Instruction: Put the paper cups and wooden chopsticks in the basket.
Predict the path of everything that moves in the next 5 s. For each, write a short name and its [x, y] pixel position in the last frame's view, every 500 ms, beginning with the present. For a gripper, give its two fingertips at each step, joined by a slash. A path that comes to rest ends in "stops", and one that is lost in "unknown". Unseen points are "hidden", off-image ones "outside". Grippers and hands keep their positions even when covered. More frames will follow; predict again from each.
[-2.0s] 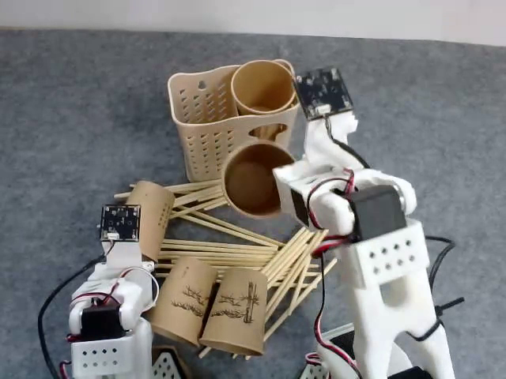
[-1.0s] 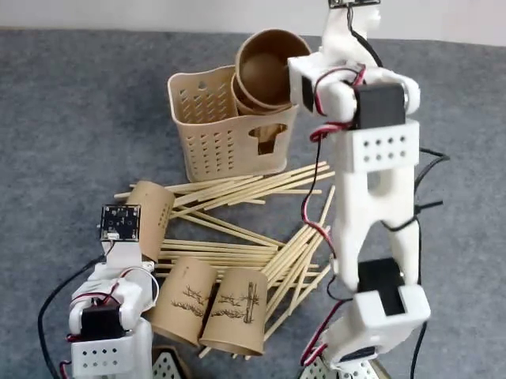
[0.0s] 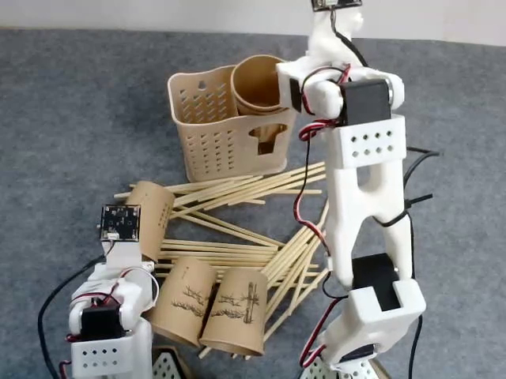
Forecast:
brown paper cup: [236, 312] [236, 312] [236, 312] [236, 312] [236, 312] [236, 312] [230, 296] [227, 281] [224, 273] [220, 273] [217, 265]
right gripper: [289, 89]/[318, 85] [274, 147]/[303, 137] [258, 206]/[289, 188] [248, 261]/[275, 236] [243, 315]/[261, 281] [238, 331]/[249, 295] [236, 315]/[255, 281] [230, 294]/[251, 256] [227, 276]/[243, 244] [230, 265]/[240, 250] [233, 252]/[243, 243]

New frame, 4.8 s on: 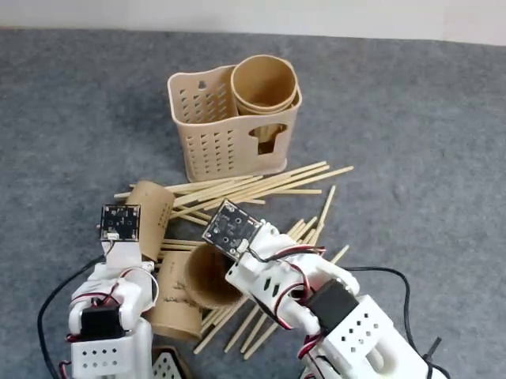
brown paper cup: [218, 274] [216, 252] [220, 199] [237, 140] [257, 95] [271, 80] [268, 83] [266, 87] stops
right gripper: [233, 262]/[243, 253] [232, 238]/[243, 229] [241, 178]/[252, 170] [264, 117]/[277, 113] [288, 76]/[301, 74] [301, 64]/[313, 63] [301, 74]/[322, 71] [302, 84]/[331, 78] [297, 99]/[336, 91] [289, 120]/[332, 110] [295, 150]/[336, 137]

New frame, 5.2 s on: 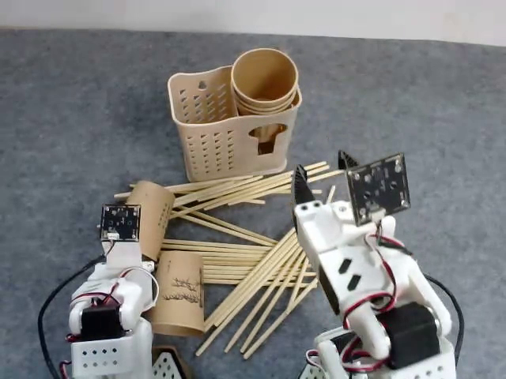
brown paper cup: [144, 221] [144, 221] [144, 221] [144, 221] [144, 221] [144, 221] [144, 221] [144, 221] [148, 215] [156, 201] [155, 197]
left gripper: [119, 231]/[126, 231] [119, 231]/[126, 231] [119, 231]/[127, 231] [121, 231]/[129, 231] [112, 227]/[122, 229] [87, 227]/[107, 235] [92, 225]/[115, 237] [98, 222]/[124, 238] [111, 216]/[133, 231] [131, 206]/[140, 212] [129, 200]/[138, 205]
right gripper: [300, 165]/[341, 151] [301, 187]/[331, 176] [303, 206]/[322, 197] [310, 208]/[319, 205] [323, 192]/[330, 190] stops

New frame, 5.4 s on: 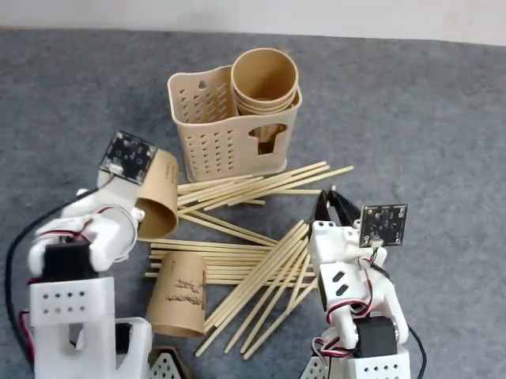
brown paper cup: [154, 194] [168, 166] [196, 130] [242, 92] [255, 79] [267, 75] [263, 75] [265, 81] [264, 84] [263, 89] [263, 89]
left gripper: [128, 195]/[137, 199] [136, 173]/[145, 177] [161, 140]/[169, 144] [209, 95]/[217, 99] [223, 81]/[232, 84] [234, 74]/[244, 76] [231, 66]/[243, 68] [231, 74]/[245, 76] [227, 88]/[243, 91] [225, 98]/[242, 101] [194, 118]/[225, 126]

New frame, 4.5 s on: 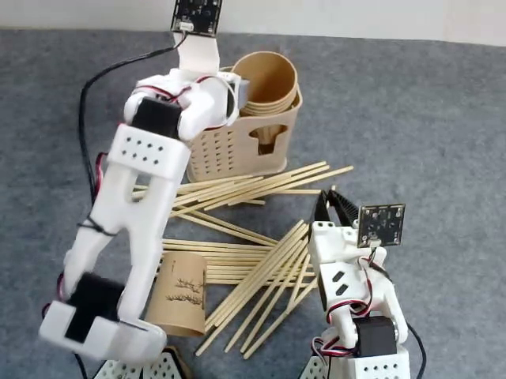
brown paper cup: [179, 295] [179, 295] [179, 295] [179, 295] [180, 298] [178, 281] [163, 244] [154, 226] [144, 222] [138, 221] [145, 221]
left gripper: [225, 98]/[242, 101] [194, 118]/[225, 126] [158, 211]/[212, 220] [154, 265]/[213, 281] [158, 278]/[217, 300] [158, 262]/[218, 283] [141, 231]/[201, 240] [118, 208]/[187, 211] [89, 198]/[168, 194] [75, 222]/[147, 215] [74, 241]/[139, 244]

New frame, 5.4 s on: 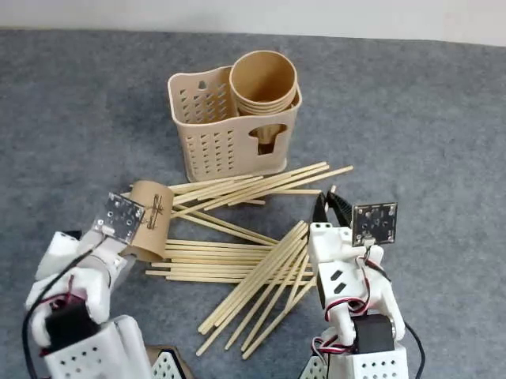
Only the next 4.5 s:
brown paper cup: [146, 222] [145, 219] [155, 211] [155, 206] [148, 208] [146, 179] [145, 142] [192, 102] [239, 83] [263, 75]
left gripper: [73, 232]/[130, 253] [73, 212]/[129, 235] [104, 200]/[143, 225] [123, 198]/[144, 214] [120, 203]/[134, 212] [115, 175]/[127, 181] [111, 140]/[122, 143] [157, 104]/[167, 107] [206, 84]/[217, 87] [225, 74]/[253, 79]

